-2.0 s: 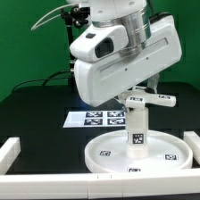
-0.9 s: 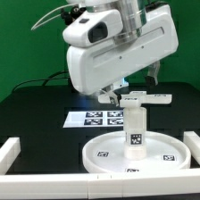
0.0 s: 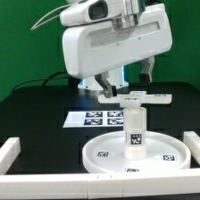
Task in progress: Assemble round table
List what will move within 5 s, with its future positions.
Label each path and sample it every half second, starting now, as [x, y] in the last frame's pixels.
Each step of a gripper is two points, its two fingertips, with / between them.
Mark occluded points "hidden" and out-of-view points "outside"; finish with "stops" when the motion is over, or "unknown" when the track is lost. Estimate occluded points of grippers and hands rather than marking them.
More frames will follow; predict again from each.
white cross-shaped table base: [135, 100] [135, 100] [135, 100] [135, 101] [136, 102] stops
gripper: [115, 96]/[143, 85] [114, 94]/[142, 85] [111, 87]/[143, 81] [117, 95]/[148, 88] [118, 100]/[149, 93] [119, 100]/[150, 92] [120, 97]/[155, 90] [117, 103]/[152, 97] [117, 105]/[152, 99] [118, 108]/[151, 102] [124, 107]/[147, 103]

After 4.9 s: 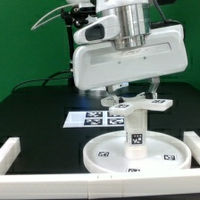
white round tabletop: [137, 155] [138, 155] [140, 154] [141, 154] [141, 154] [141, 154] [140, 155] stops
gripper: [124, 107]/[147, 103] [124, 107]/[148, 103] [126, 106]/[150, 103] [127, 105]/[148, 104] [130, 103]/[143, 104] [137, 103]/[140, 106] [140, 102]/[134, 107] [142, 92]/[136, 97] [142, 88]/[141, 91] [136, 92]/[159, 89] [132, 94]/[166, 87]

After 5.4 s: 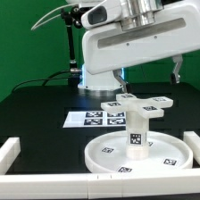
gripper: [133, 92]/[170, 83] [133, 94]/[166, 85] [132, 94]/[153, 86] [135, 98]/[148, 90] [132, 103]/[145, 95] [132, 107]/[145, 98] [134, 108]/[145, 100] [134, 107]/[143, 101] [127, 108]/[144, 101] [124, 107]/[146, 101] [123, 106]/[148, 101]

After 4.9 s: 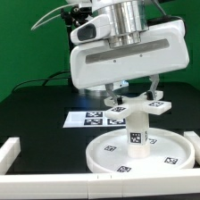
white cross-shaped table base: [137, 103] [137, 103] [139, 104] [140, 105] stops
gripper: [123, 106]/[147, 102] [124, 105]/[148, 101] [128, 104]/[148, 103] [134, 104]/[147, 104] [131, 96]/[154, 96] [128, 95]/[159, 93] [127, 97]/[164, 91] [127, 101]/[160, 93] [127, 105]/[157, 96] [124, 108]/[154, 99] [127, 109]/[151, 102]

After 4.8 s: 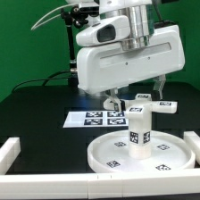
gripper: [124, 110]/[154, 101] [129, 108]/[149, 102] [129, 108]/[150, 102] [127, 108]/[151, 103] [128, 107]/[151, 104] [130, 106]/[150, 105] [135, 105]/[148, 106] [140, 104]/[145, 106] [140, 103]/[146, 107] [140, 90]/[149, 90] [134, 93]/[161, 91]

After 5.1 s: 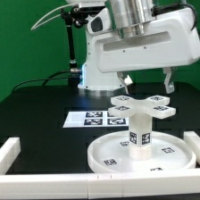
gripper: [135, 93]/[165, 92] [132, 96]/[167, 91] [134, 94]/[169, 90] [118, 102]/[153, 96] [120, 103]/[154, 97] [124, 100]/[152, 94] [131, 96]/[147, 90] [140, 101]/[141, 95] [142, 107]/[142, 99] [141, 112]/[142, 103] [139, 113]/[140, 105]

